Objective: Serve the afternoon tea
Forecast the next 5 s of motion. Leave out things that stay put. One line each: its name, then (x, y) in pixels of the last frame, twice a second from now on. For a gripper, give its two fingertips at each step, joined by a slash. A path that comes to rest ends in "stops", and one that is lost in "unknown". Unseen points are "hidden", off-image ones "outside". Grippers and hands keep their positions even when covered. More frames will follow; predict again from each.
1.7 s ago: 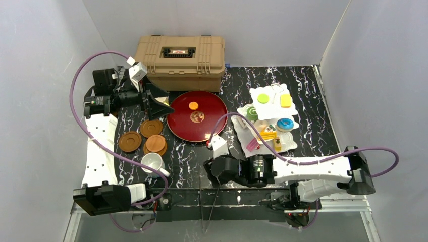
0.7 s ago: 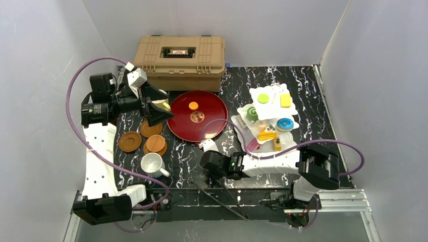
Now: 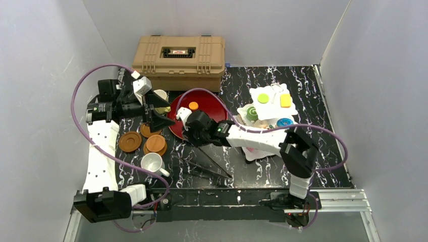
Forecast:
metal serving tongs: (205, 164) (203, 158) (201, 151) (200, 146) (196, 136) (192, 118) (194, 109) (193, 111) (193, 113) (196, 111) (201, 112)
robot's left gripper: (170, 104)/(175, 121) (174, 119)/(177, 132) (178, 120)/(178, 129) (180, 124)/(180, 125) (182, 120)/(182, 120) (175, 97)/(175, 98) (171, 82)/(171, 83) (171, 85)/(171, 86) (171, 86)/(171, 87) (171, 86)/(171, 87) (168, 83)/(168, 99)
robot's right gripper: (190, 140)/(190, 140) (192, 135)/(192, 135) (185, 130)/(185, 130) (180, 126)/(180, 126) (194, 140)/(197, 131) (218, 124)/(231, 108) (216, 126)/(228, 111) (208, 113)/(216, 100) (202, 117)/(207, 108) (203, 115)/(203, 115) (215, 117)/(215, 117)

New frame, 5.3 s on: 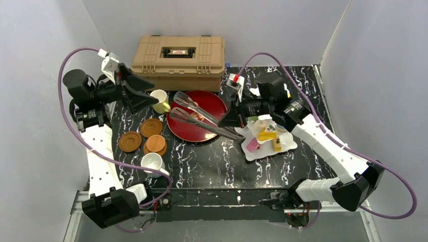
metal serving tongs: (205, 120) (204, 121) (202, 127) (197, 141) (192, 144) (193, 143) (193, 142) (194, 141) (192, 137) (187, 126) (183, 98)
robot's left gripper: (155, 84)/(159, 98) (154, 80)/(160, 77) (157, 76)/(169, 85) (184, 112)/(189, 123) (187, 128)/(188, 132) (188, 130)/(188, 132) (186, 125)/(185, 137) (187, 134)/(187, 135) (189, 133)/(188, 134) (187, 120)/(187, 121) (179, 91)/(179, 91)
robot's right gripper: (218, 124)/(218, 124) (217, 124)/(217, 124) (218, 125)/(218, 125) (208, 141)/(208, 141) (203, 141)/(203, 141) (203, 141)/(203, 141) (201, 137)/(201, 137) (201, 136)/(201, 136) (200, 126)/(202, 122) (202, 115)/(213, 97) (204, 109)/(214, 92)

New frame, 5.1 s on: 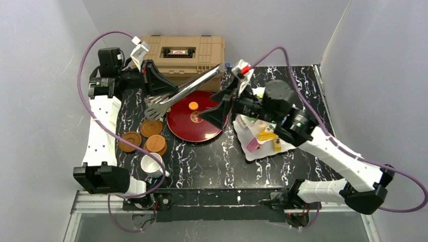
metal serving tongs: (183, 92) (183, 92) (183, 92) (183, 92) (186, 97) (189, 102) (189, 101) (189, 97) (191, 93) (193, 88) (195, 88)
robot's left gripper: (179, 88)/(179, 89) (179, 89)/(178, 89) (178, 92)/(178, 92) (178, 92)/(178, 92) (178, 87)/(179, 93) (175, 87)/(180, 96) (181, 100)/(188, 115) (181, 108)/(192, 125) (178, 91)/(191, 104) (179, 97)/(184, 104) (181, 98)/(186, 105)
robot's right gripper: (199, 113)/(209, 98) (182, 103)/(190, 91) (178, 94)/(182, 83) (175, 87)/(177, 80) (176, 89)/(177, 86) (180, 90)/(183, 88) (182, 80)/(187, 80) (190, 79)/(196, 80) (194, 76)/(198, 78) (198, 73)/(202, 76) (196, 77)/(215, 81)

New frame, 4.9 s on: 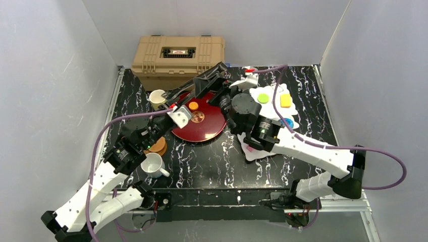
metal serving tongs: (194, 87) (201, 93) (204, 95) (203, 93) (202, 92) (200, 93) (199, 95) (209, 92) (223, 88) (237, 83) (229, 92)
robot's left gripper: (180, 98)/(185, 104) (189, 111)/(194, 119) (187, 104)/(192, 111) (188, 104)/(192, 111) (187, 104)/(192, 111) (186, 105)/(191, 112) (187, 105)/(191, 111) (190, 109)/(193, 114) (187, 101)/(200, 125) (167, 96)/(186, 116) (185, 94)/(199, 116)
robot's right gripper: (196, 78)/(215, 83) (203, 99)/(214, 85) (194, 107)/(201, 95) (194, 106)/(200, 89) (204, 111)/(212, 91) (194, 108)/(201, 87) (182, 104)/(187, 87) (191, 98)/(192, 95) (192, 91)/(195, 90) (237, 80)/(241, 80) (214, 93)/(218, 93)

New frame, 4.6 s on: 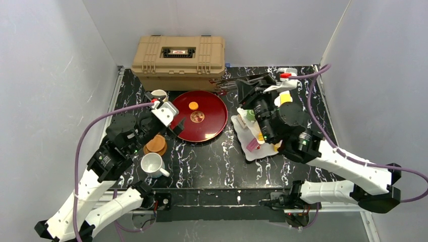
metal serving tongs: (241, 82) (225, 96) (211, 108) hidden hidden hidden hidden (193, 98) (192, 96) (189, 91) (185, 96)
robot's left gripper: (167, 96)/(186, 115) (187, 93)/(201, 115) (162, 88)/(180, 100) (166, 94)/(182, 107) (159, 99)/(175, 109) stops
robot's right gripper: (238, 80)/(241, 80) (213, 92)/(217, 92) (203, 93)/(206, 93) (201, 92)/(204, 92) (199, 91)/(202, 91) (196, 91)/(203, 92) (194, 93)/(204, 93) (192, 89)/(202, 89) (189, 88)/(200, 88) (185, 89)/(194, 90) (187, 89)/(195, 90)

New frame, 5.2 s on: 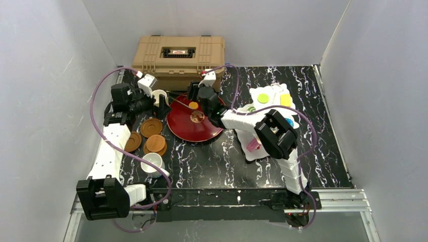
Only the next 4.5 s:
metal serving tongs: (184, 100) (184, 103) (185, 105) (185, 104) (187, 104) (185, 104) (185, 105) (183, 105) (190, 98) (194, 118)
robot's right gripper: (188, 87)/(196, 86) (176, 100)/(183, 97) (177, 108)/(182, 105) (182, 108)/(182, 108) (173, 95)/(180, 90) (179, 105)/(185, 101) (179, 104)/(182, 102) (179, 102)/(179, 102) (187, 92)/(187, 92) (186, 100)/(186, 100)

